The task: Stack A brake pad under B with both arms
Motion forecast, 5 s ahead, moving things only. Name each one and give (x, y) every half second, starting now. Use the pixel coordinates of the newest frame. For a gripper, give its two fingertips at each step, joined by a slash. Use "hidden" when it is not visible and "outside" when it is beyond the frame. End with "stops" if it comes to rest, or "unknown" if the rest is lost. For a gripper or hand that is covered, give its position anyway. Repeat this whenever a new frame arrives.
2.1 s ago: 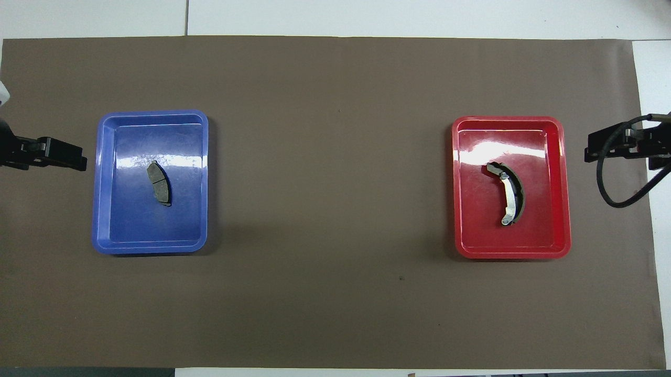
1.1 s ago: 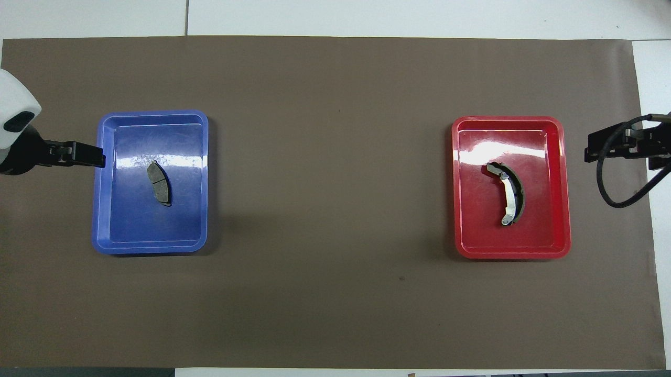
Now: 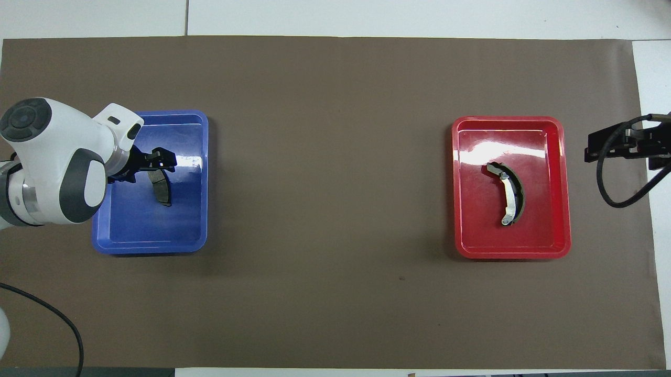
small dark brake pad: (159, 183) (159, 183) (159, 183) (163, 171) (198, 160) (271, 173) (310, 183) (318, 191) stops
robot's left gripper: (169, 166)/(133, 177) (174, 175)/(140, 187) (170, 186)/(146, 194) (168, 176)/(153, 180) (205, 166)/(189, 168) (276, 178)/(261, 177) (312, 188)/(298, 188) (332, 196)/(309, 196) (297, 176)/(259, 181) (210, 167)/(171, 170) (129, 177)/(85, 176)
robot's right gripper: (651, 162)/(590, 155) (651, 162)/(590, 155) (651, 162)/(590, 155) (651, 162)/(590, 155) (645, 160)/(585, 153) (588, 164)/(540, 163) (543, 177)/(504, 180) (533, 184)/(498, 188) (532, 186)/(497, 191) (522, 189)/(503, 193) (519, 188)/(503, 191)

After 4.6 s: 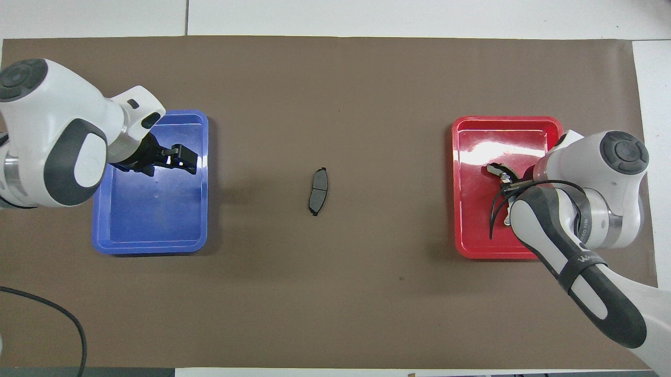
curved silver and black brake shoe: (508, 193) (502, 187) (439, 168) (365, 172) hidden hidden hidden hidden hidden hidden (323, 188)
robot's left gripper: (190, 168)/(151, 170) (113, 180)/(68, 178) (68, 178)/(13, 173) (64, 161)/(9, 156) (66, 159)/(11, 157) stops
robot's right gripper: (520, 190)/(504, 193) (518, 184)/(501, 187) (460, 167)/(441, 167) (371, 174)/(354, 172) (345, 189)/(328, 188) (342, 192)/(325, 191) (340, 192)/(323, 191) (338, 190)/(322, 188) (337, 189)/(321, 187) (344, 187)/(307, 182) (467, 127)/(421, 120)

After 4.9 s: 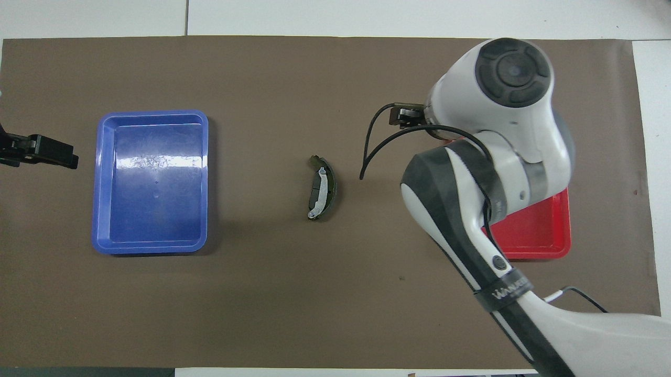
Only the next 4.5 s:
robot's right gripper: (446, 132)/(401, 125) (569, 125)/(515, 118) (639, 178)/(580, 170) (660, 185)/(599, 179) (654, 182)/(593, 176) (651, 180)/(591, 174) (655, 178)/(593, 172) (670, 172)/(606, 166) (666, 172)/(602, 166) (665, 169)/(601, 163)

